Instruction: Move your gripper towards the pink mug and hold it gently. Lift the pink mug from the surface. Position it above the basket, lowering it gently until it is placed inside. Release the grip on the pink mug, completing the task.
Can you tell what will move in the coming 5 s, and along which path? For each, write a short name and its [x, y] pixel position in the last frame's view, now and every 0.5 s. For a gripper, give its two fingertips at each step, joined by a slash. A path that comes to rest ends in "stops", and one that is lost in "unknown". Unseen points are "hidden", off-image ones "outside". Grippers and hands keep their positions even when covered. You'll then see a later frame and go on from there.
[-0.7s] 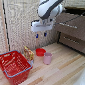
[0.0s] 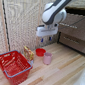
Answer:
pink mug: [48, 59] [48, 59] [48, 59] [48, 58] [49, 58] [49, 58] [50, 50] [49, 41] [46, 33] [38, 34] [29, 39]
gripper: [50, 40]/[43, 41] [57, 46]/[50, 47] [58, 52]/[51, 53] [59, 57]/[52, 59] [56, 57]/[52, 58] [54, 57]/[54, 57] [54, 50]/[54, 50] [54, 39]/[54, 39] [50, 32]/[49, 32] [41, 33]/[41, 33] [31, 38]/[31, 38]

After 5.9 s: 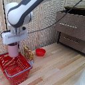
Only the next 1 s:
pink mug: [13, 50] [12, 60] [13, 66]
gripper: [18, 48]/[17, 48] [17, 59]/[16, 59] [15, 63]/[15, 63]

